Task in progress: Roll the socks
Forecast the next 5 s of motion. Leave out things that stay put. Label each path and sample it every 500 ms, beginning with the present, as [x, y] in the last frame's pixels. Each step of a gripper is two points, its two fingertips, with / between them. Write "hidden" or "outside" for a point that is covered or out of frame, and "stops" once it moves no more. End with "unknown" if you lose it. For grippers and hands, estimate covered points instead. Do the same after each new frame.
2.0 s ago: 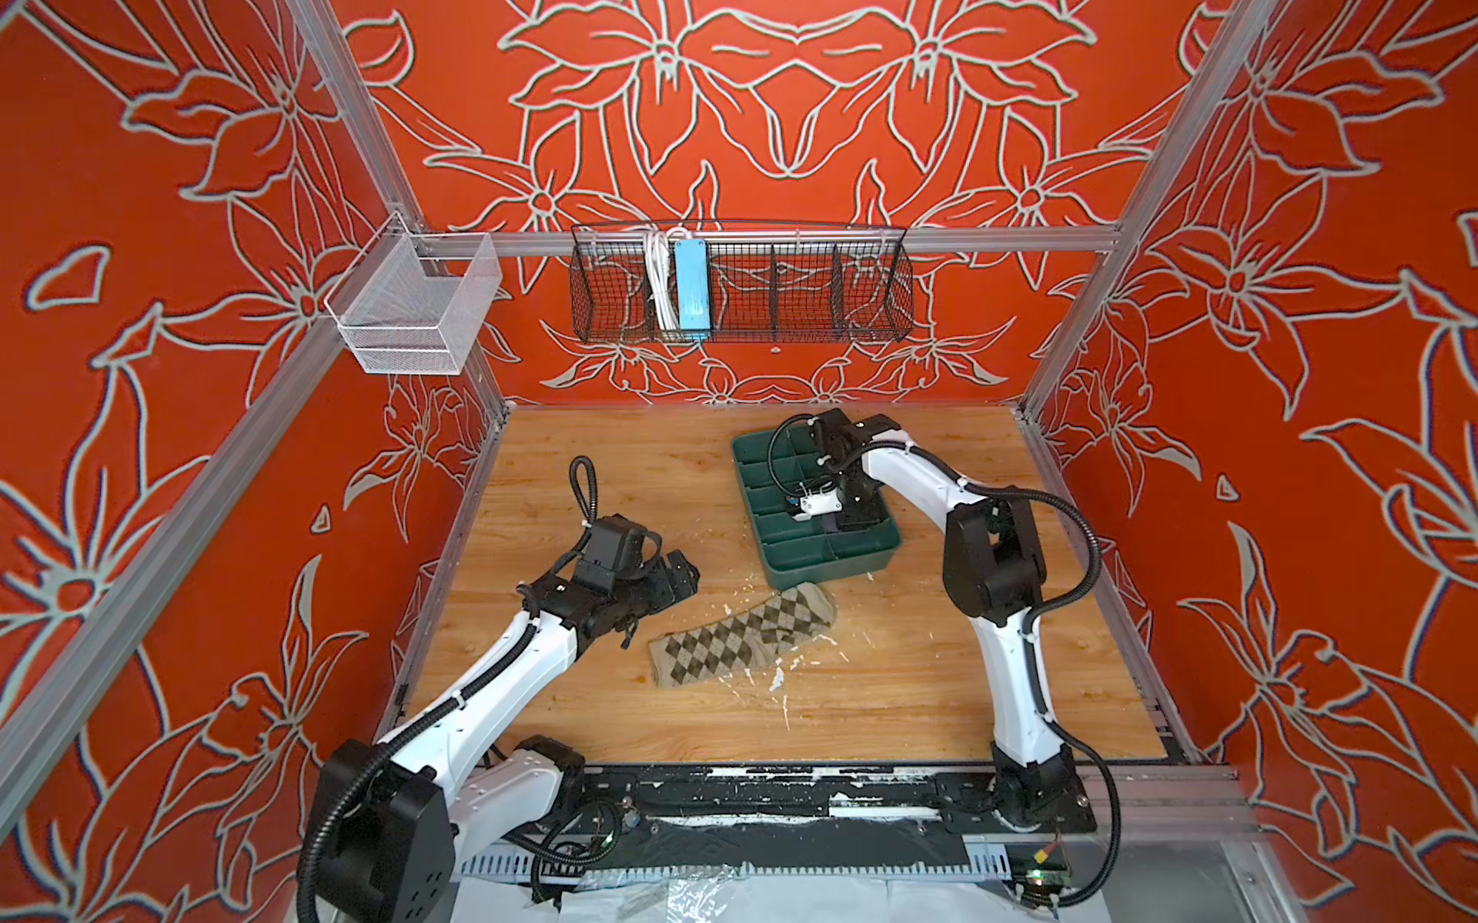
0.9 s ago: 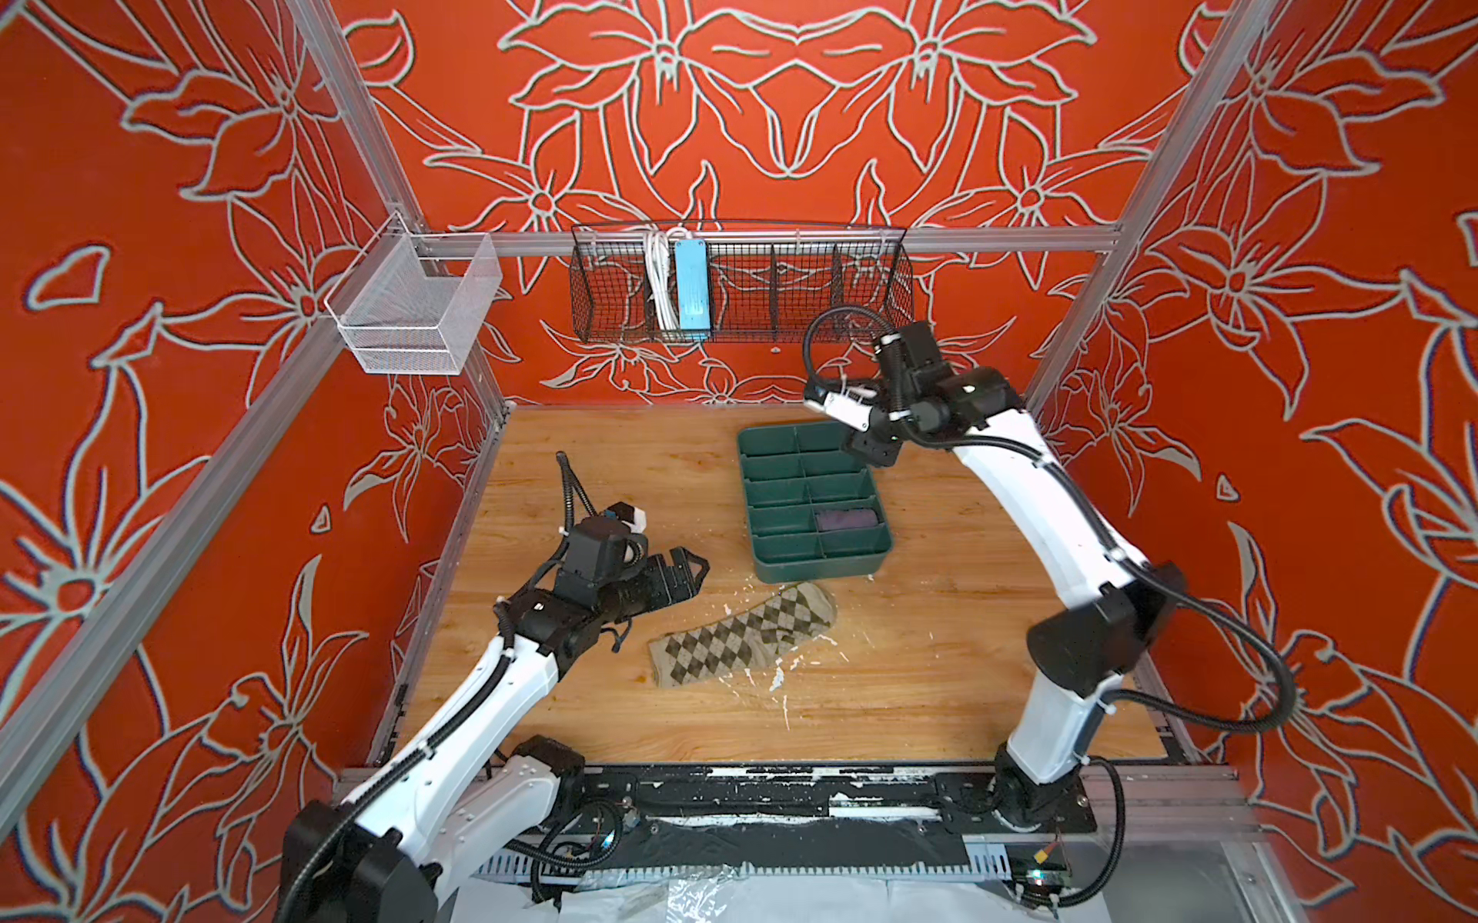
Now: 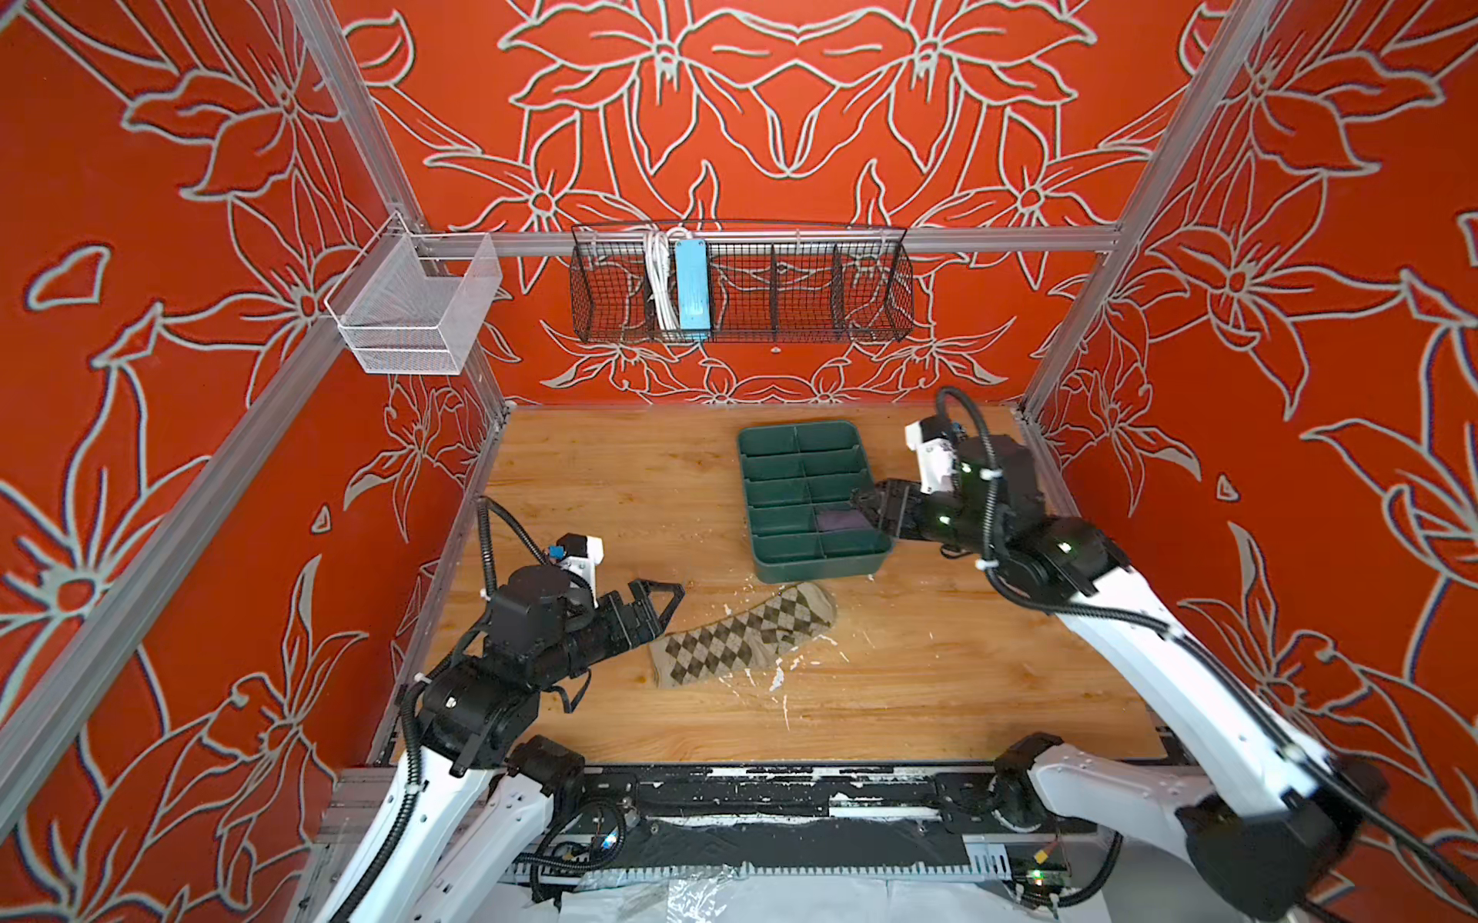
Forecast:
green compartment tray: [813, 498] [813, 498] [815, 498] [829, 495] [885, 501] [965, 526] stops
purple rolled socks: [845, 519] [845, 519] hidden hidden hidden [996, 554] [998, 554] hidden hidden [998, 554] hidden
left gripper: [663, 628]/[684, 586] [691, 644]/[672, 609] [691, 644]/[675, 609] [691, 643]/[678, 608] [694, 640]/[680, 605] [701, 639]/[689, 603] [726, 650]/[724, 608] [736, 656]/[736, 616] [736, 658]/[739, 621] [747, 651]/[754, 616] [741, 609]/[739, 575]
right gripper: [852, 496]/[882, 531] [757, 505]/[776, 508] [726, 515]/[745, 513] [741, 509]/[760, 507] [791, 511]/[811, 508] [858, 515]/[876, 518] [822, 514]/[834, 532] [776, 603]/[799, 611] [774, 595]/[796, 602] [748, 567]/[766, 572] [739, 549]/[757, 556]

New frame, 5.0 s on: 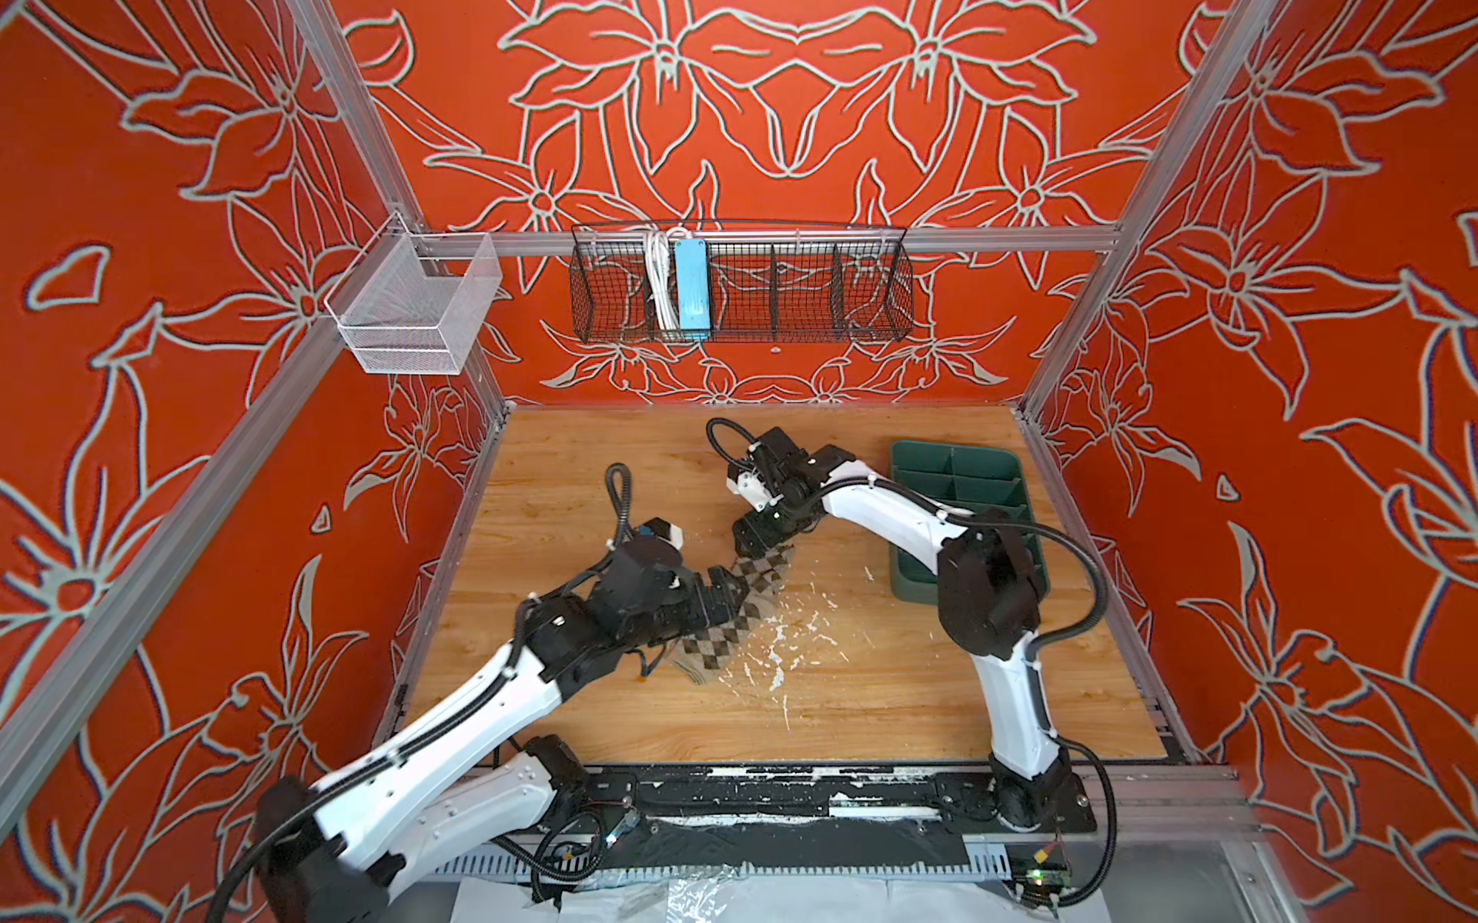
left gripper: [741, 609]/[739, 575] [646, 641]/[659, 578] [613, 665]/[625, 594] [629, 670]/[645, 606] [652, 665]/[672, 608] [652, 659]/[678, 600] [653, 654]/[685, 592] [701, 665]/[714, 624] [761, 679]/[748, 666] [787, 687]/[762, 684] [786, 661]/[761, 658]
right gripper: [739, 549]/[757, 556] [704, 606]/[723, 617] [680, 682]/[699, 693] [729, 687]/[753, 703] [766, 681]/[794, 704] [758, 693]/[782, 709] [750, 706]/[769, 714] [791, 631]/[814, 646] [845, 535]/[872, 559] [883, 497]/[913, 525] [899, 523]/[931, 551]

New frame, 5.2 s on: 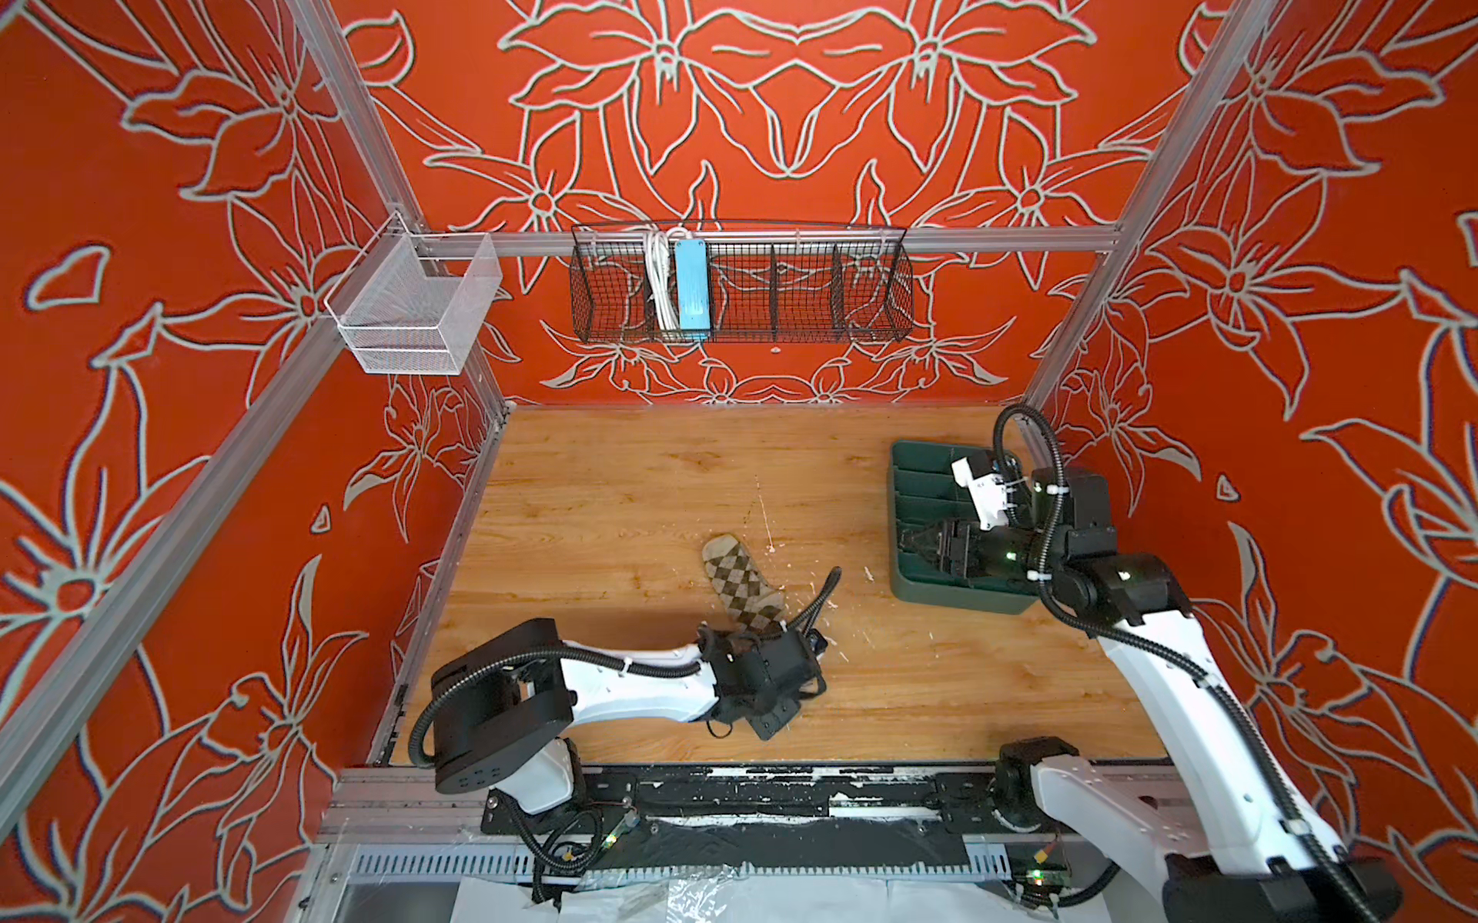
left gripper: [785, 644]/[760, 639] [789, 680]/[771, 680] [792, 701]/[778, 704] [787, 698]/[773, 700] [763, 671]/[749, 671] [746, 660]/[731, 655] [746, 666]/[729, 657] [783, 696]/[763, 689] [788, 688]/[766, 683] [789, 677]/[767, 677] [783, 682]/[762, 688]
right gripper: [903, 540]/[935, 568] [886, 654]/[909, 670] [851, 719]/[869, 727] [820, 714]/[840, 723] [813, 715]/[834, 724] [800, 710]/[818, 716] [788, 701]/[802, 706] [789, 690]/[804, 694] [789, 677]/[805, 680] [805, 637]/[822, 640] [891, 589]/[909, 601]

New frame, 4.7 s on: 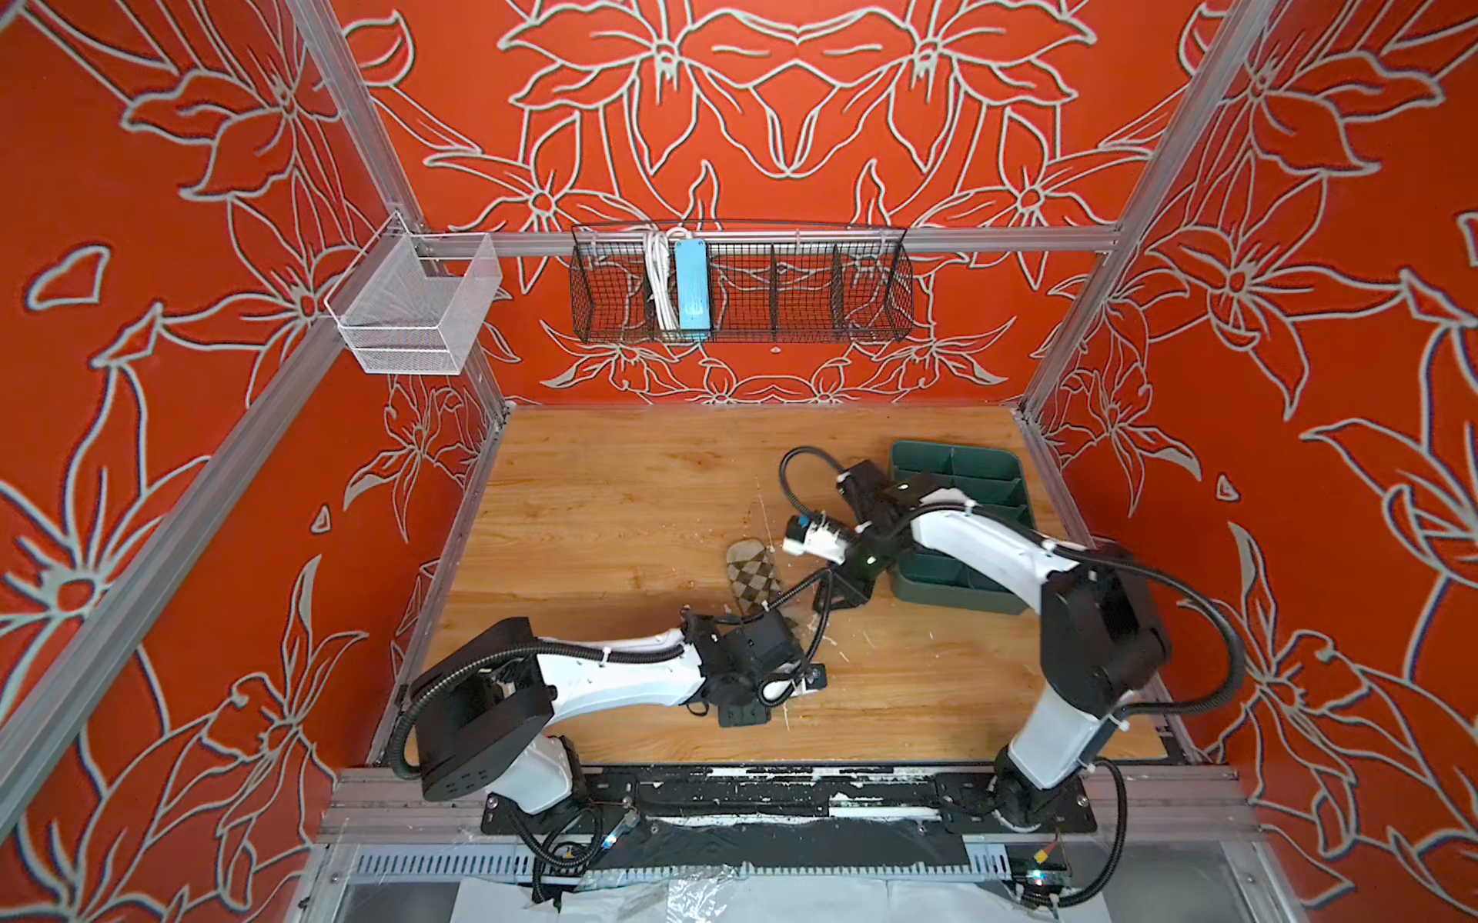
left gripper: [787, 674]/[764, 678] [781, 688]/[760, 695] [781, 683]/[764, 692] [747, 658]/[746, 647] [705, 626]/[723, 590] [716, 639]/[727, 603] [762, 680]/[751, 662] [784, 690]/[763, 682] [793, 678]/[771, 673] [787, 681]/[767, 688] [787, 683]/[771, 690]
right gripper: [817, 605]/[836, 609] [940, 579]/[958, 595] [836, 731]/[857, 741] [817, 716]/[838, 723] [814, 706]/[835, 709] [805, 698]/[825, 700] [793, 692]/[810, 695] [787, 683]/[804, 685] [800, 665]/[816, 669] [850, 579]/[875, 591] [945, 639]/[965, 658]

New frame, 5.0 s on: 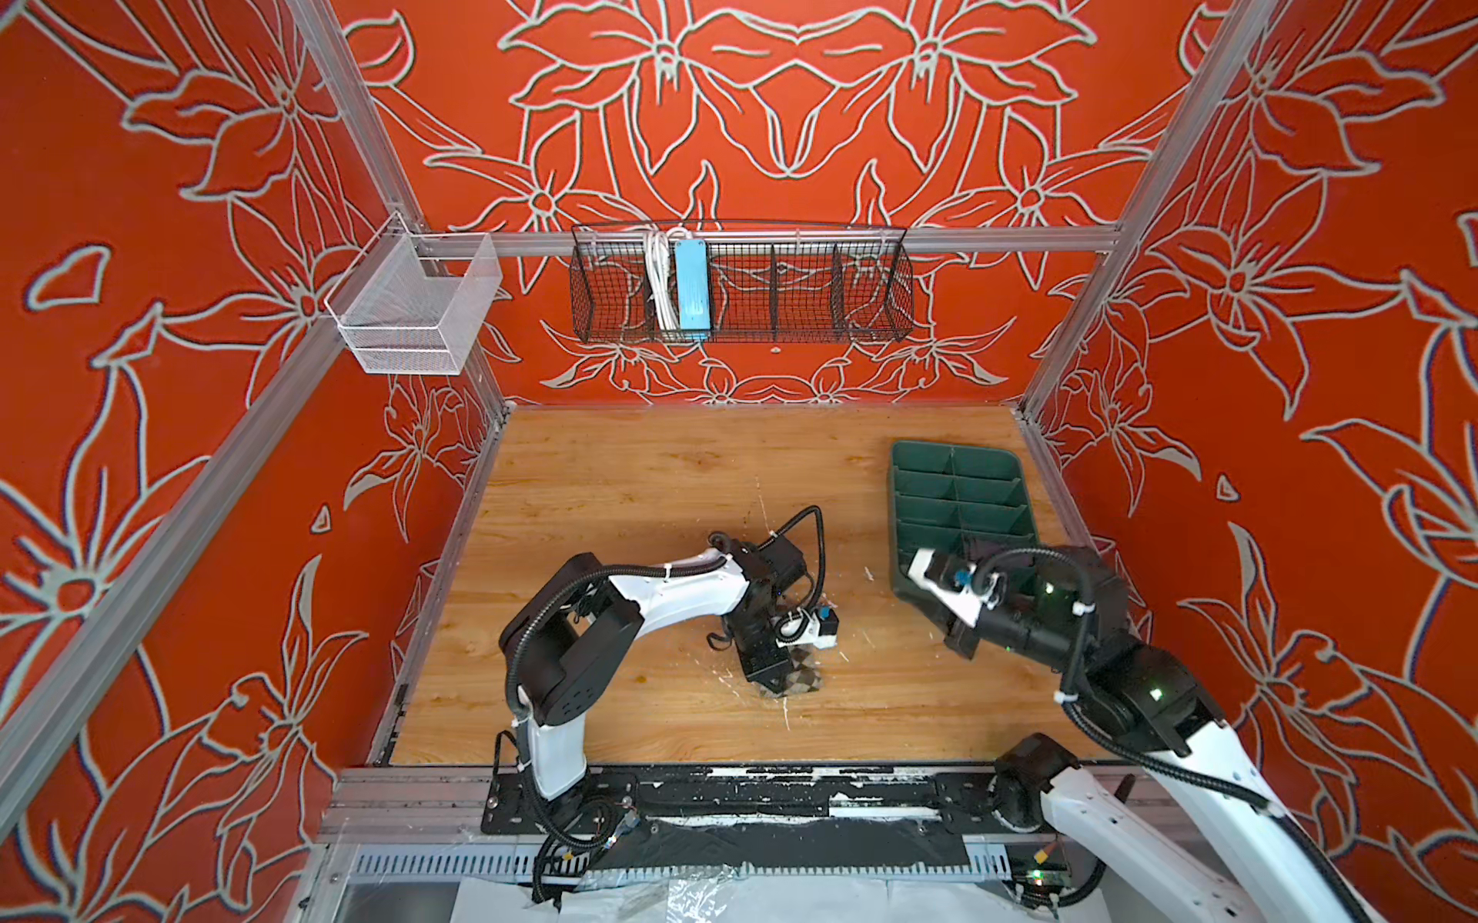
left gripper: [787, 683]/[771, 690] [785, 671]/[769, 678] [774, 660]/[764, 661] [727, 623]/[748, 598] [754, 671]/[750, 652] [777, 686]/[759, 675] [792, 676]/[771, 670] [798, 667]/[778, 666] [795, 663]/[778, 669] [785, 653]/[769, 660] [767, 641]/[751, 646]
right gripper: [945, 639]/[965, 658] [827, 725]/[847, 734] [808, 718]/[827, 727] [820, 722]/[841, 727] [797, 696]/[814, 699] [787, 678]/[804, 681] [797, 668]/[813, 671] [832, 665]/[850, 671] [887, 676]/[910, 687] [832, 699]/[851, 708] [808, 699]/[827, 706]

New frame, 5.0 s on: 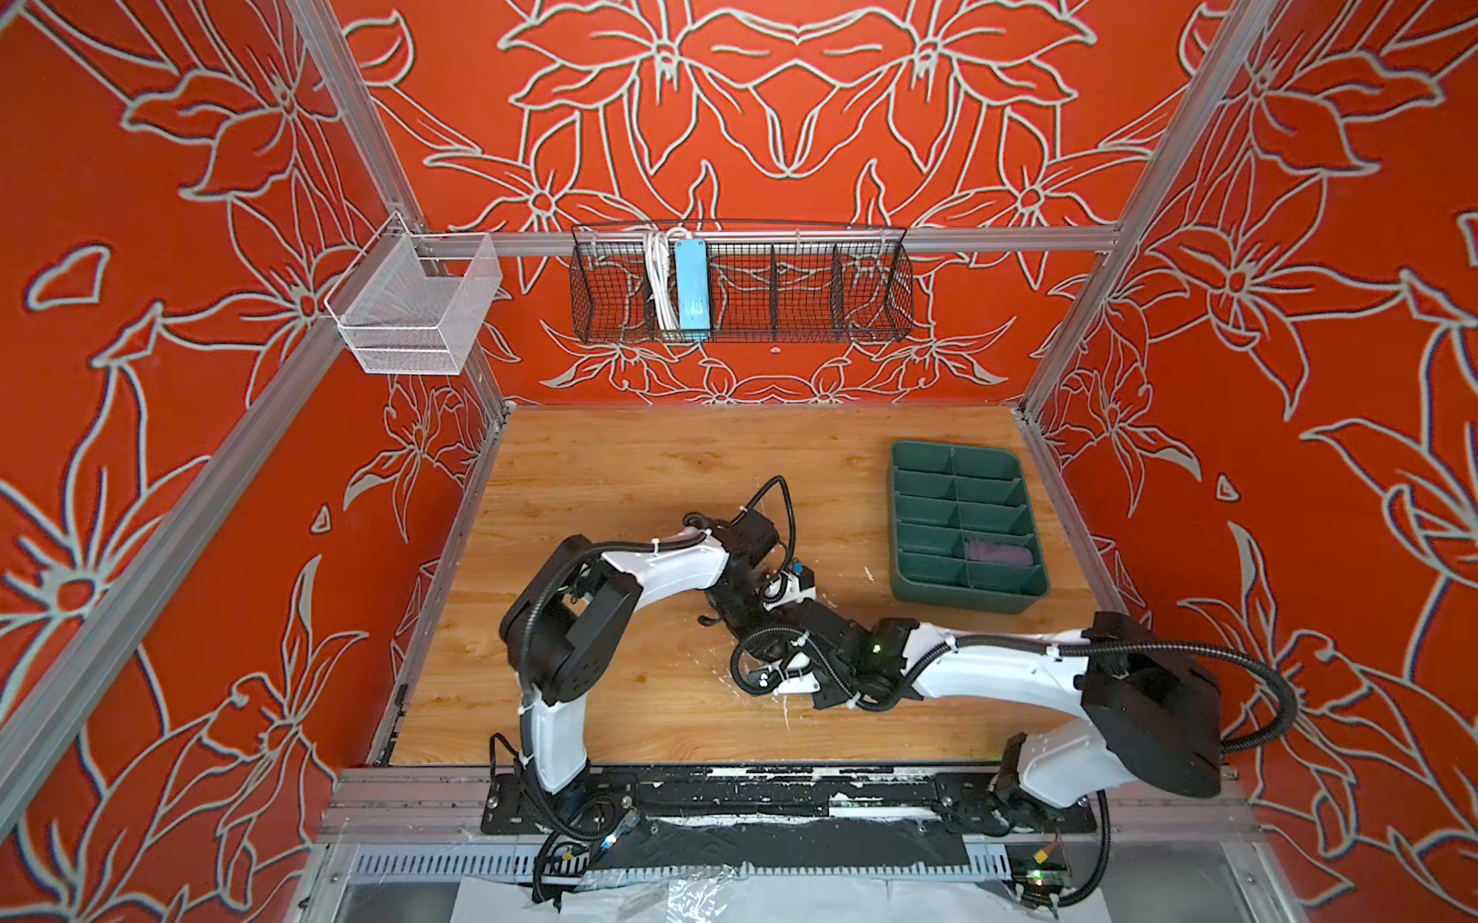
brown argyle socks: [783, 623] [776, 644] [783, 646] [783, 646] [784, 645] [787, 641] [791, 638] [792, 637] [783, 644] stops
left gripper: [767, 641]/[751, 646] [709, 584]/[734, 540] [753, 667]/[734, 653] [773, 675]/[752, 666] [790, 680]/[768, 676] [792, 674]/[773, 675] [794, 668]/[777, 674] [783, 660]/[767, 665] [751, 639]/[771, 614] [670, 623]/[707, 575] [764, 671]/[748, 658]
right gripper: [808, 699]/[827, 706] [801, 701]/[822, 704] [783, 685]/[801, 688] [787, 678]/[804, 680] [797, 676]/[813, 679] [833, 699]/[851, 705] [868, 722]/[888, 731] [811, 706]/[829, 715] [813, 713]/[834, 715] [776, 678]/[794, 681] [776, 660]/[794, 662]

